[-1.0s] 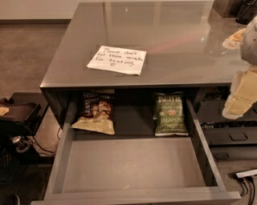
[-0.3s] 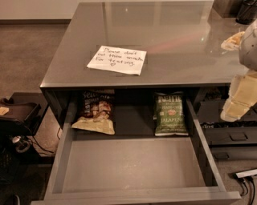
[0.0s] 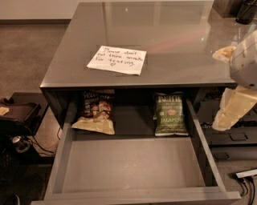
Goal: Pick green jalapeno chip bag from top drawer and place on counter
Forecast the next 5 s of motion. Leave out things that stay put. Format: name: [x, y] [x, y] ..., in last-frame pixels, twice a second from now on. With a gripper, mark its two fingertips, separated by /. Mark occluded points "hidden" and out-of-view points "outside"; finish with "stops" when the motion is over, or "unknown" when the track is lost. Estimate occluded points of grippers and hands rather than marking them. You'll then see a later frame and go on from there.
robot gripper: [214, 56]/[217, 128] [199, 72]/[199, 135] [189, 86]/[188, 142] [182, 98]/[181, 148] [178, 100]/[179, 148] [176, 97]/[179, 145] [172, 96]/[176, 141] [171, 97]/[176, 141] [171, 97]/[175, 139] [170, 96]/[173, 137] [171, 97]/[173, 135]

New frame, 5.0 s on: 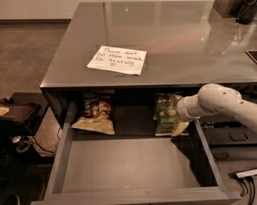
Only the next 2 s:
robot gripper: [171, 97]/[173, 135] [171, 103]/[171, 130] [171, 110]/[170, 125] [171, 109]/[171, 125] [172, 109]/[173, 125]

